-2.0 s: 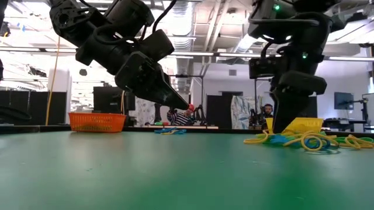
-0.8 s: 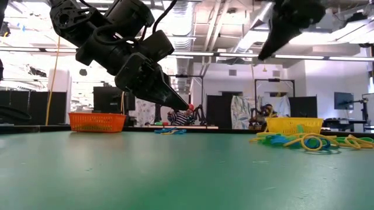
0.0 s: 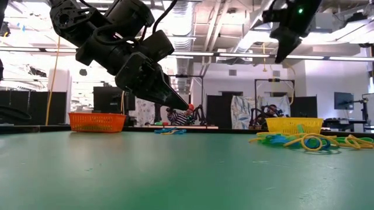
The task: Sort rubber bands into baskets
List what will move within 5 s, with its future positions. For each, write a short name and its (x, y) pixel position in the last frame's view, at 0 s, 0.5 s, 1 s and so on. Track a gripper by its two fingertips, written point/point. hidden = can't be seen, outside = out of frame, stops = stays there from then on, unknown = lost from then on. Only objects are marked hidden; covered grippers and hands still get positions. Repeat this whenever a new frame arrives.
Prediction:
yellow rubber band: (283, 85) (285, 91) (288, 101) (290, 109) hidden hidden hidden hidden hidden hidden hidden
robot's right gripper: (276, 61)/(276, 61) (288, 70)/(288, 70) (286, 81)/(286, 81) (288, 106)/(288, 106) (291, 111)/(293, 110) (287, 101)/(294, 98) (272, 85)/(273, 88) (268, 101)/(267, 104) (281, 141)/(278, 140) (277, 133)/(276, 132) (274, 131)/(273, 132)

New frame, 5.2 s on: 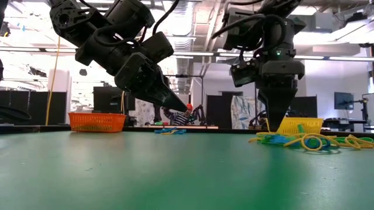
yellow rubber band: (277, 136) (277, 136) (277, 136) (277, 136) (277, 136) (273, 131) (273, 119) (268, 110) (268, 97) (270, 91) (281, 95)
green rubber band: (276, 139) (276, 139) (276, 139) (276, 139) (277, 138) (275, 131) (274, 114) (260, 100) (255, 82) (254, 72) (271, 79)
robot's left gripper: (186, 110)/(184, 109) (186, 110)/(184, 109) (186, 110)/(185, 109) (189, 106)/(188, 105) (190, 104)/(190, 102) (190, 104)/(190, 102) (199, 89)/(199, 86) (217, 70)/(217, 66) (251, 111)/(254, 107) (267, 115)/(273, 112) (267, 123)/(267, 122)
robot's right gripper: (274, 131)/(273, 132) (273, 134)/(272, 135) (275, 137)/(275, 137) (268, 104)/(268, 104) (291, 141)/(288, 140) (284, 128)/(284, 128) (274, 102)/(274, 102) (265, 88)/(265, 88) (259, 61)/(258, 61) (259, 56)/(258, 56) (271, 62)/(270, 63)

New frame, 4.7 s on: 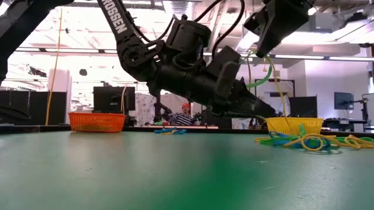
yellow rubber band: (269, 92) (289, 97) (258, 109) (248, 85) (244, 56) (243, 57) (251, 72) (259, 88) (270, 97) (283, 104) hidden
green rubber band: (254, 72) (283, 83) (276, 138) stops
robot's left gripper: (270, 114)/(274, 111) (262, 124)/(262, 124) (250, 86)/(250, 86) (250, 56)/(250, 56) (248, 22)/(248, 22) (243, 22)/(243, 22) (231, 47)/(231, 47) (198, 90)/(199, 91) (194, 105)/(195, 104) (192, 104)/(191, 100) (193, 102)/(191, 98)
robot's right gripper: (259, 55)/(258, 55) (287, 65)/(285, 66) (292, 72)/(283, 75) (261, 72)/(258, 72) (238, 65)/(240, 66) (237, 63)/(237, 63) (245, 74)/(245, 74) (253, 78)/(253, 78) (263, 77)/(263, 77) (284, 87)/(284, 87) (291, 105)/(291, 105)

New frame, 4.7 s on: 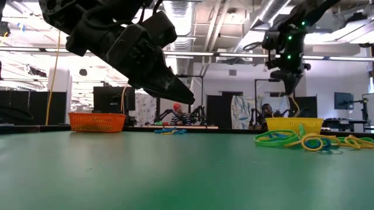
green rubber band: (276, 138) (276, 138) (276, 138) (276, 138) (276, 138) (276, 138) (276, 138) (276, 138) (267, 140) (255, 142) (215, 125)
robot's left gripper: (193, 102)/(192, 97) (192, 103)/(191, 99) (191, 105)/(189, 101) (191, 105)/(189, 101) (196, 98)/(194, 95) (206, 85)/(206, 83) (224, 77)/(222, 76) (260, 118)/(258, 120) (278, 146)/(276, 149) (252, 147)/(252, 147) (194, 100)/(194, 100)
robot's right gripper: (288, 93)/(288, 93) (297, 112)/(297, 111) (299, 115)/(302, 113) (286, 98)/(293, 96) (280, 82)/(283, 83) (265, 64)/(265, 69) (252, 51)/(251, 54) (263, 27)/(260, 33) (272, 11)/(269, 18) (271, 12)/(269, 19) (273, 17)/(270, 23)

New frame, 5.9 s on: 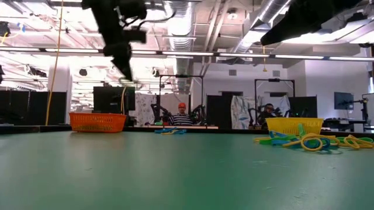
blue rubber band: (166, 131) (166, 131) (166, 131) (166, 131) (166, 131) (166, 131) (166, 131) (166, 131) (165, 131) (167, 123) (175, 101)
robot's left gripper: (132, 80)/(132, 80) (112, 100)/(112, 100) (106, 105)/(106, 105) (105, 105)/(107, 105) (133, 94)/(135, 93) (149, 118)/(152, 117) (161, 119)/(164, 119) (164, 134)/(168, 133) (164, 131)/(166, 131) (165, 124)/(165, 124) (179, 79)/(179, 79)
robot's right gripper: (262, 40)/(262, 42) (260, 41)/(261, 43) (260, 41)/(261, 43) (260, 41)/(261, 43) (260, 41)/(261, 43) (260, 41)/(261, 44) (260, 43)/(260, 45) (260, 42)/(260, 44) (261, 42)/(260, 45) (261, 42)/(260, 45) (240, 50)/(241, 50)

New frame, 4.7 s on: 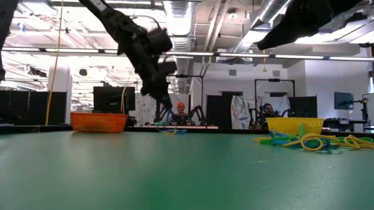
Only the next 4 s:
blue rubber band: (168, 118) (179, 90) (190, 62) (200, 37) (205, 36) (216, 47) (250, 56) hidden hidden
robot's left gripper: (170, 110)/(170, 110) (184, 61)/(184, 61) (191, 44)/(191, 44) (198, 23)/(198, 23) (205, 26)/(205, 26) (201, 29)/(201, 28) (193, 47)/(190, 41) (178, 83)/(173, 79) (168, 102)/(165, 100)
robot's right gripper: (259, 43)/(259, 46) (223, 46)/(226, 48) (199, 49)/(204, 52) (197, 44)/(202, 48) (196, 39)/(198, 42) (202, 53)/(202, 53) (227, 56)/(227, 56) (327, 67)/(327, 67) outside

